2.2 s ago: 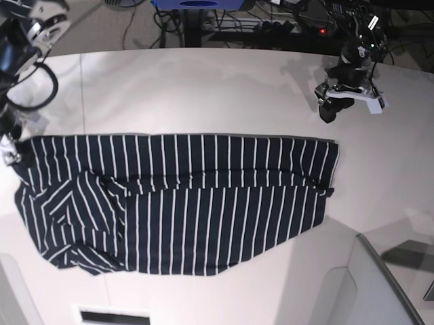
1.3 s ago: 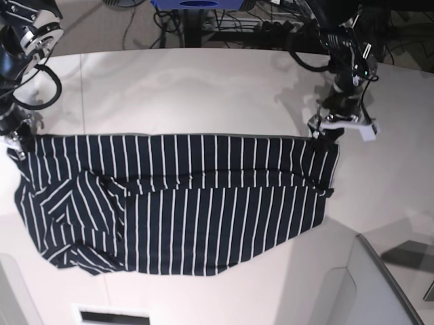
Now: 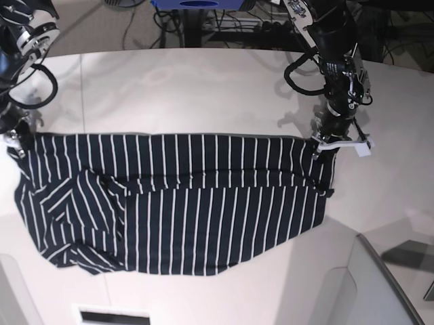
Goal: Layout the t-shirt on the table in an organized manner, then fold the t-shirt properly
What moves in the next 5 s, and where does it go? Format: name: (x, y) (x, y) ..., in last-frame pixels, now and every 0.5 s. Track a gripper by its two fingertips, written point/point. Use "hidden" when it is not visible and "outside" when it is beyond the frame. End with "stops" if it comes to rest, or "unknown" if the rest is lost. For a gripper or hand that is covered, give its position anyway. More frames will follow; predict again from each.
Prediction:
navy striped t-shirt: (167, 200) (171, 207) (176, 213) (176, 196) (176, 172) (176, 152) (178, 142) (178, 139) stops
robot's left gripper: (317, 152)/(317, 153) (331, 154)/(330, 155) (343, 186)/(342, 187) (343, 173)/(343, 173) (336, 124)/(335, 125) (341, 103)/(341, 104) (344, 93)/(343, 94) (344, 88)/(344, 89) (378, 91)/(354, 110) (393, 150)/(375, 161) (336, 198)/(336, 198)
robot's right gripper: (29, 150)/(29, 149) (13, 151)/(12, 150) (9, 195)/(8, 195) (12, 176)/(11, 175) (22, 140)/(21, 139) (28, 109)/(28, 109) (29, 95)/(29, 94) (32, 94)/(26, 90) (13, 100)/outside (17, 114)/outside (49, 115)/(29, 113)

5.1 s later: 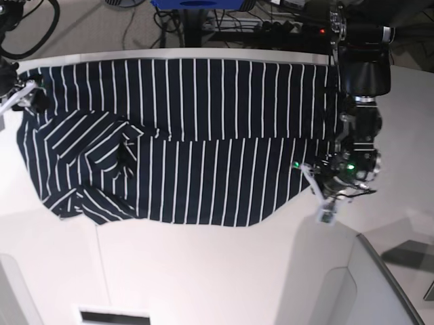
robot's left gripper: (319, 188)/(319, 188) (340, 199)/(317, 183) (320, 180)/(307, 170) (315, 173)/(308, 168) (312, 169)/(311, 168) (302, 174)/(302, 174) (336, 200)/(310, 186) (324, 179)/(307, 171) (306, 176)/(306, 175) (307, 168)/(307, 168) (378, 177)/(371, 176)
robot's right gripper: (46, 115)/(28, 114) (46, 115)/(29, 114) (47, 115)/(29, 114) (48, 115)/(31, 114) (86, 111)/(67, 114) (110, 103)/(93, 105) stops

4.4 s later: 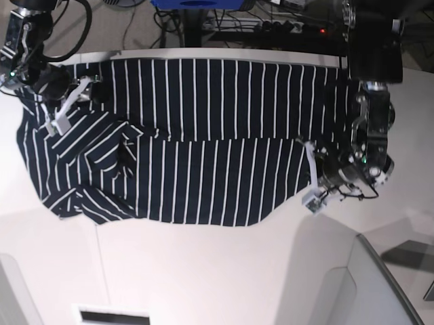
navy striped t-shirt: (178, 139) (178, 139) (178, 139) (178, 139) (178, 139) (178, 139) (178, 139) (178, 139) (178, 139) (168, 139) (158, 137)
robot's left gripper: (308, 174)/(308, 174) (368, 183)/(364, 183) (392, 149)/(366, 146) (426, 161)/(399, 152) (369, 129)/(355, 130) (379, 163)/(367, 166) (350, 157)/(337, 164) (328, 164)/(317, 170) (323, 169)/(322, 169) (275, 142)/(274, 142) (251, 73)/(251, 73)

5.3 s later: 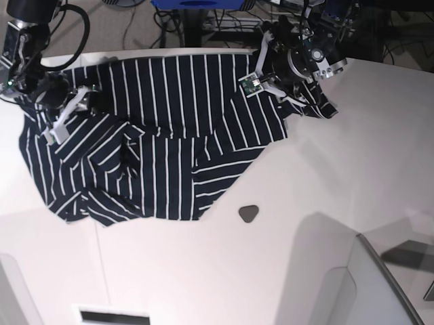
navy striped t-shirt: (152, 135) (153, 133) (153, 133) (153, 133) (160, 134) (176, 140) (182, 141) (184, 140) stops
robot's left gripper: (262, 88)/(255, 73) (298, 149)/(268, 125) (295, 150)/(267, 138) (280, 137)/(268, 132) (282, 159)/(281, 159) (323, 211)/(323, 211) (308, 229)/(308, 229) (314, 210)/(314, 210) (328, 184)/(327, 183) (337, 189)/(337, 189) (338, 188)/(338, 188)
robot's right gripper: (110, 109)/(94, 110) (110, 110)/(94, 111) (110, 109)/(94, 111) (110, 109)/(94, 111) (110, 109)/(94, 111) (109, 110)/(94, 111) (131, 100)/(114, 108) (127, 113)/(110, 121) (62, 200)/(43, 196) (47, 202)/(29, 191) (52, 192)/(40, 186)

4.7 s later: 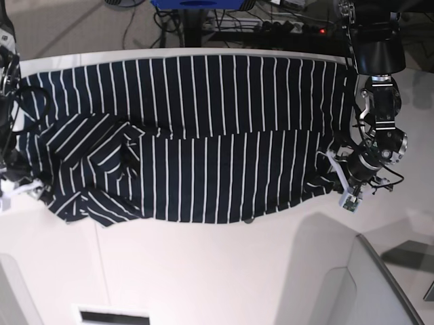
navy striped t-shirt: (186, 139) (186, 139) (186, 137) (187, 134) (187, 134) (188, 133) (188, 133) (188, 139) (189, 142) (188, 138) (185, 130)
robot's left gripper: (338, 189)/(337, 188) (338, 188)/(337, 188) (337, 189)/(337, 189) (338, 189)/(337, 189) (338, 188)/(337, 188) (342, 188)/(341, 188) (343, 188)/(343, 188) (344, 193)/(344, 192) (357, 215)/(357, 215) (355, 196)/(354, 196) (367, 177)/(366, 177)
robot's right gripper: (48, 200)/(30, 189) (48, 188)/(47, 187) (44, 182)/(43, 182) (57, 154)/(43, 150) (53, 204)/(34, 199) (61, 188)/(42, 183) (56, 184)/(55, 184) (49, 216)/(48, 216) (47, 229)/(46, 229) (53, 208)/(52, 208) (51, 200)/(50, 200)

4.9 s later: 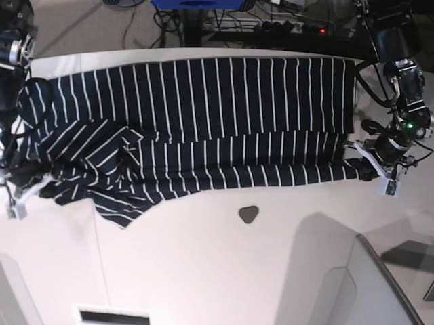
robot's left gripper: (363, 177)/(363, 177) (365, 178)/(364, 177) (364, 175)/(364, 175) (364, 174)/(363, 174) (365, 174)/(364, 174) (364, 170)/(364, 170) (364, 171)/(364, 171) (366, 184)/(365, 184) (370, 199)/(369, 199) (369, 195)/(369, 195) (361, 157)/(360, 157)
robot's right gripper: (53, 198)/(53, 198) (51, 213)/(50, 213) (57, 168)/(56, 168) (51, 201)/(35, 201) (84, 189)/(68, 190) (88, 191)/(75, 190) (75, 200)/(74, 200) (80, 225)/(80, 225) (78, 245)/(77, 246) (80, 247)/(79, 247) (81, 207)/(81, 208)

